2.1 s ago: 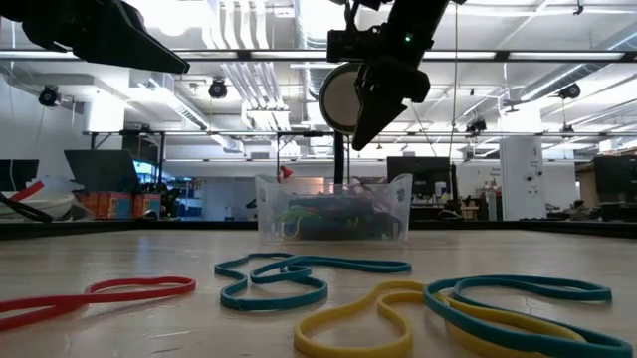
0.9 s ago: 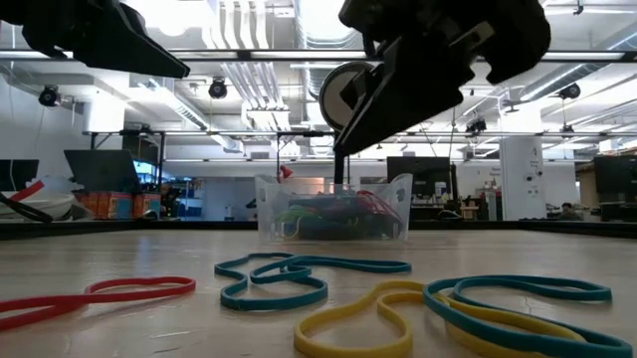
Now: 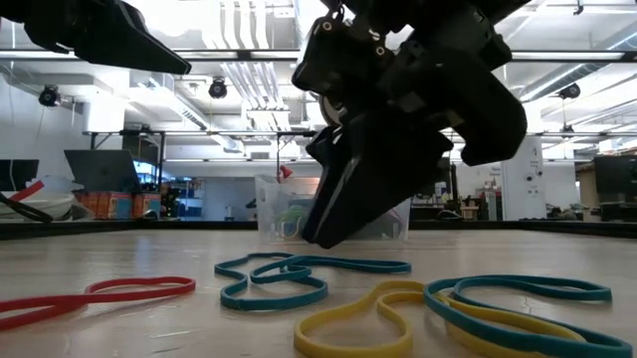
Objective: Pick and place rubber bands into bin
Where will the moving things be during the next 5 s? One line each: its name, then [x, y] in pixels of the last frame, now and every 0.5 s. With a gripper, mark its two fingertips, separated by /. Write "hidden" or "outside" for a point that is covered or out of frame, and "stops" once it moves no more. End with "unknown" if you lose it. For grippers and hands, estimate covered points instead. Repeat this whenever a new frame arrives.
teal rubber band: [327, 267] [327, 267] [328, 269] [322, 256] [303, 196] [294, 138] [304, 143] [330, 178] [331, 201] stops
robot's left gripper: [188, 68]/[185, 68] [189, 67]/[185, 67] [189, 67]/[185, 67] [189, 67]/[185, 67] [188, 67]/[185, 67] [189, 66]/[186, 67] [189, 66]/[186, 67] [189, 67]/[185, 67] [189, 67]/[185, 67] [189, 72]/[180, 71] [250, 66]/[233, 66]
robot's right gripper: [325, 239]/[312, 237] [320, 244]/[309, 242] [316, 271]/[308, 266] [316, 260]/[316, 260] [304, 159]/[304, 159] [313, 94]/[313, 94] [326, 126]/[326, 126] [335, 155]/[335, 155] [334, 163]/[336, 161] [332, 155]/[330, 150] [364, 147]/[358, 143]

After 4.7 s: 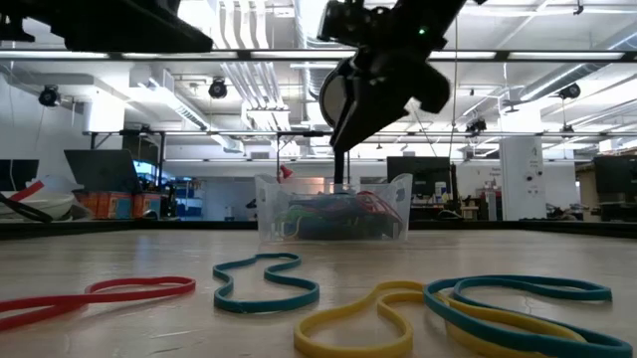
teal rubber band: [266, 283] [266, 283] [266, 283] [266, 283] [266, 283] [266, 283] [266, 283] [266, 283] [263, 284] [261, 263] [276, 217]
robot's left gripper: [210, 47]/[196, 46] [265, 103]/[244, 105] [275, 156]/[254, 158] [289, 207]/[274, 209] [283, 242]/[270, 245] [279, 245]/[266, 249] [282, 258]/[270, 262] [275, 271]/[265, 277] [265, 284]/[265, 284] [264, 229]/[264, 229] [284, 134]/[284, 134]
robot's right gripper: [339, 150]/[336, 146] [388, 142]/[381, 140] [432, 139]/[424, 138] [460, 125]/[453, 126] [464, 117]/[456, 119] [463, 116]/[456, 118] [463, 117]/[456, 119] [464, 118]/[456, 120] stops

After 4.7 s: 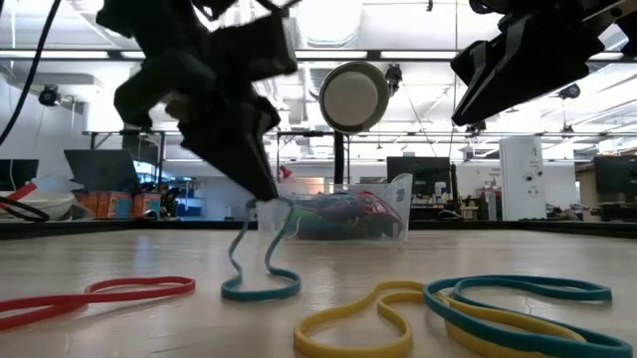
teal rubber band: [261, 253] [283, 199] [305, 145] [317, 135] [312, 174] [310, 190] [311, 209] stops
robot's left gripper: [270, 203]/[270, 203] [288, 101]/[288, 101] [309, 55]/[309, 55] [313, 97]/[313, 97] [316, 145]/[316, 145] [317, 144]/[317, 146] [316, 122]/[315, 125] [273, 104]/[252, 99] [229, 65]/[186, 44] [215, 210]/[163, 206] [202, 297]/[150, 309]
robot's right gripper: [466, 121]/[458, 123] [466, 121]/[459, 123] [466, 122]/[458, 123] [466, 122]/[458, 123] [467, 124]/[459, 125] [467, 123]/[459, 125] [468, 127]/[461, 128] [469, 138]/[462, 138] [463, 131]/[456, 132] [459, 125]/[452, 127] [460, 126]/[453, 128]

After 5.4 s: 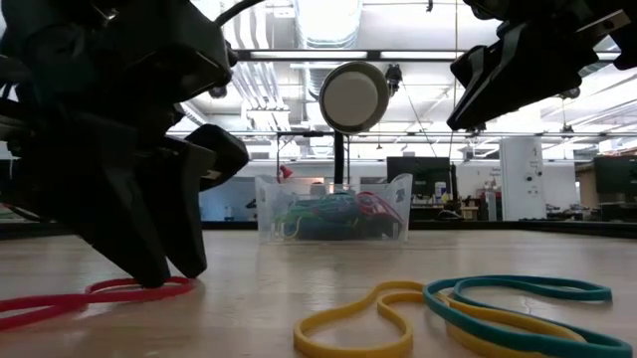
red rubber band: [88, 300] [96, 301] [96, 303] [117, 295] [189, 230] [249, 177] [279, 117] [300, 102] [306, 145] [308, 181] [305, 207]
robot's left gripper: [184, 316]/[157, 327] [198, 303]/[189, 311] [197, 306]/[191, 312] [203, 274]/[203, 274] [241, 149]/[241, 149] [267, 94]/[267, 94] [290, 22]/[290, 22] [302, 37]/[302, 37] [313, 103]/[313, 103] [314, 119]/[314, 119] [309, 118]/[310, 124]

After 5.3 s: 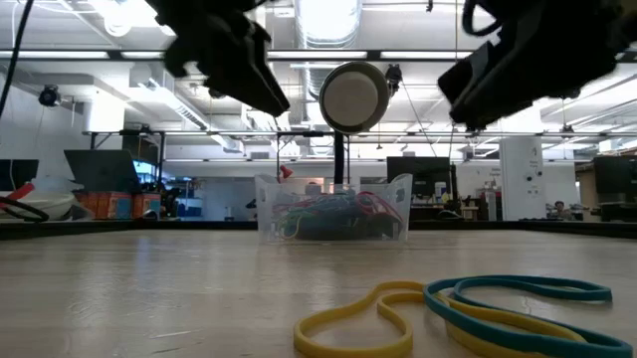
teal rubber band: [525, 313] [525, 313] [525, 313] [520, 311] [496, 294] [452, 237] [359, 145] [337, 136] [342, 171] [340, 187] [339, 199]
yellow rubber band: [434, 321] [434, 321] [434, 321] [433, 321] [429, 321] [422, 320] stops
robot's left gripper: [286, 110]/[282, 115] [264, 100]/[257, 105] [246, 122]/[238, 128] [244, 117]/[237, 122] [244, 117]/[237, 122] [244, 117]/[237, 122] [244, 117]/[237, 122] [243, 117]/[236, 123] [242, 118]/[235, 124] [239, 124]/[232, 130] [239, 124]/[232, 130]
robot's right gripper: [470, 113]/[458, 119] [459, 215]/[438, 217] [486, 238]/[433, 240] [488, 343]/[440, 327] [467, 327]/[466, 327] [440, 205]/[440, 205] [364, 119]/[364, 119] [337, 109]/[337, 109] [340, 154]/[340, 154] [343, 170]/[343, 169] [339, 166]/[340, 160]

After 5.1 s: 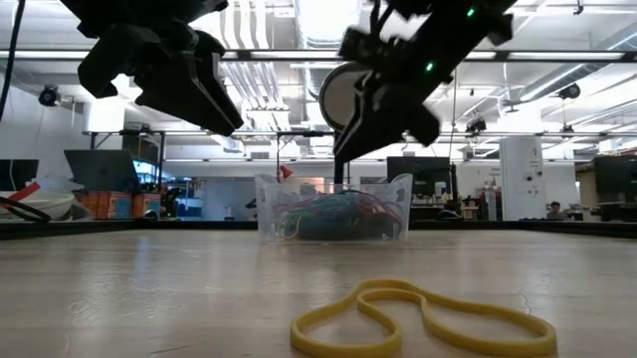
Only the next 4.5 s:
yellow rubber band: [421, 319] [421, 319] [420, 320] [418, 318] [411, 305] [387, 253] [363, 201] [342, 159] [337, 158] [332, 156]
robot's right gripper: [339, 161]/[337, 155] [356, 117]/[340, 122] [379, 236]/[359, 235] [388, 293]/[372, 289] [403, 309]/[390, 304] [392, 304]/[392, 304] [364, 199]/[364, 199] [328, 78]/[328, 78] [328, 44]/[328, 44] [330, 94]/[330, 94]

